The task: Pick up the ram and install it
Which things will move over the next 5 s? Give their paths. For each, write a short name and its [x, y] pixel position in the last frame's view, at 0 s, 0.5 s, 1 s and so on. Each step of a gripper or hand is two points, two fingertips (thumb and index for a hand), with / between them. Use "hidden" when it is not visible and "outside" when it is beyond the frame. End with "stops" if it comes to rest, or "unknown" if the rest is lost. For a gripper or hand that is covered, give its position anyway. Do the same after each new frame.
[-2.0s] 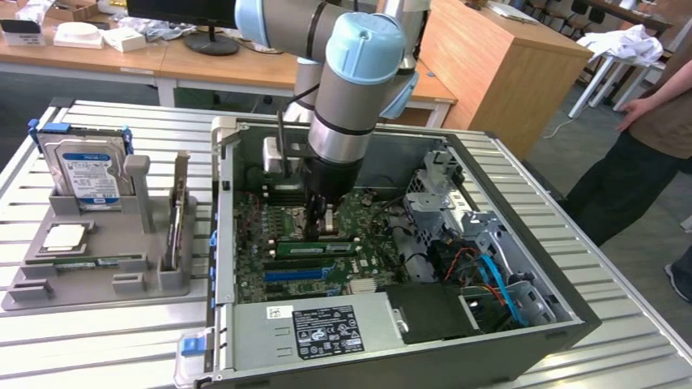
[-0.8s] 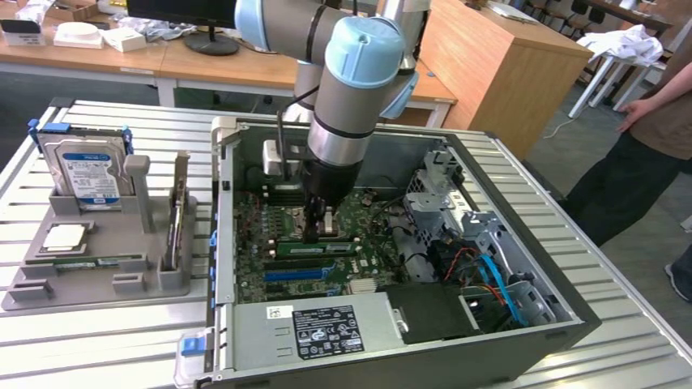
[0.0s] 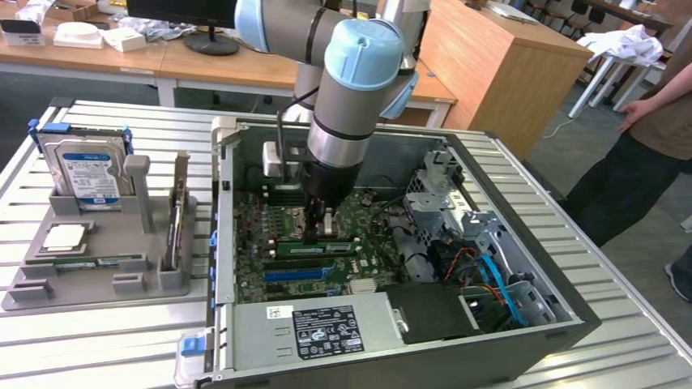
human hand: [620, 109]/[619, 132] [619, 110]/[618, 132] [619, 111]/[617, 133] [619, 112]/[617, 133] [619, 112]/[615, 133] [619, 113]/[615, 134] [618, 117]/[613, 139] [616, 122]/[610, 145] [612, 123]/[603, 145] stops

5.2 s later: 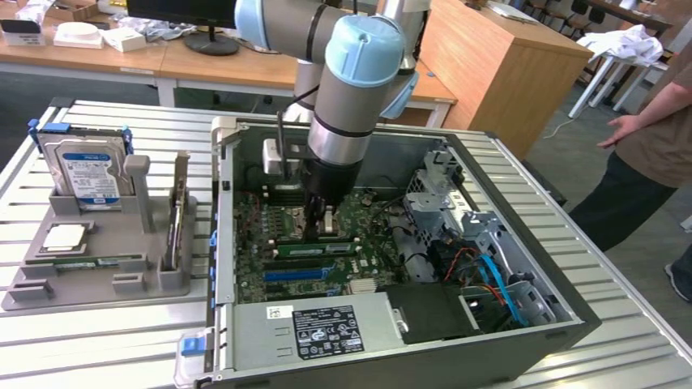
black robot gripper: [310, 241]/[310, 238] [311, 237]/[311, 234] [312, 234]/[312, 231] [314, 230]/[314, 227] [314, 226]/[314, 222] [315, 221]/[315, 218] [317, 217]/[317, 214] [317, 214]/[317, 211] [318, 211]/[318, 208] [319, 207]/[319, 204] [321, 204]/[321, 200]

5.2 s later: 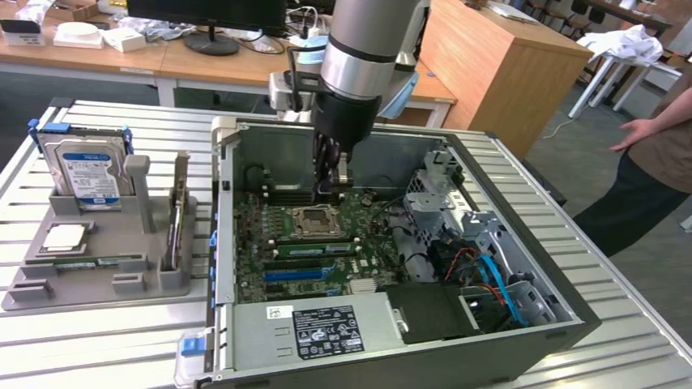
black robot gripper: [321, 202]/[321, 199] [322, 199]/[322, 196] [323, 196]/[323, 193] [324, 193]/[324, 190] [324, 190]/[324, 187] [325, 189]/[325, 186] [325, 188]/[325, 185] [327, 188]/[327, 185] [330, 188]/[330, 185] [334, 188]/[334, 185] [339, 188]/[339, 185]
human hand: [621, 128]/[610, 149] [619, 127]/[609, 149] [618, 127]/[608, 149] [617, 127]/[607, 148] [615, 126]/[605, 148] [614, 126]/[604, 148] [614, 126]/[604, 148] [615, 126]/[606, 148] [620, 122]/[612, 143] [632, 110]/[624, 130] [645, 98]/[637, 116]

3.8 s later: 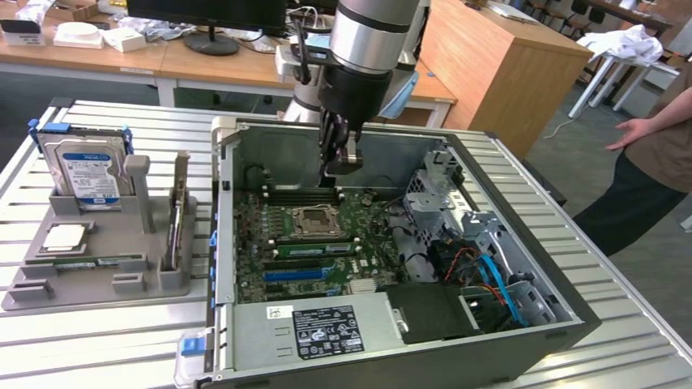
black robot gripper: [328, 188]/[328, 185] [332, 188]/[332, 185] [337, 188]/[337, 185] [342, 188]/[342, 185] stops
human hand: [615, 126]/[607, 148] [628, 115]/[619, 135] [640, 103]/[632, 122] [652, 91]/[644, 108] [660, 85]/[653, 101] stops

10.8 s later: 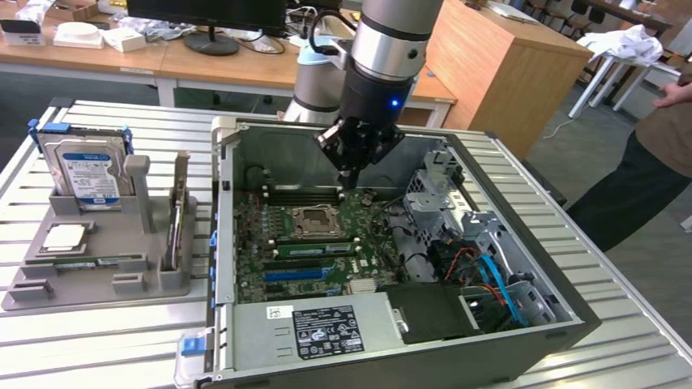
human hand: [661, 88]/[653, 104] [658, 91]/[652, 108] [654, 94]/[646, 110] [650, 94]/[639, 109] [652, 94]/[642, 108] [664, 97]/[654, 110] outside outside outside outside outside

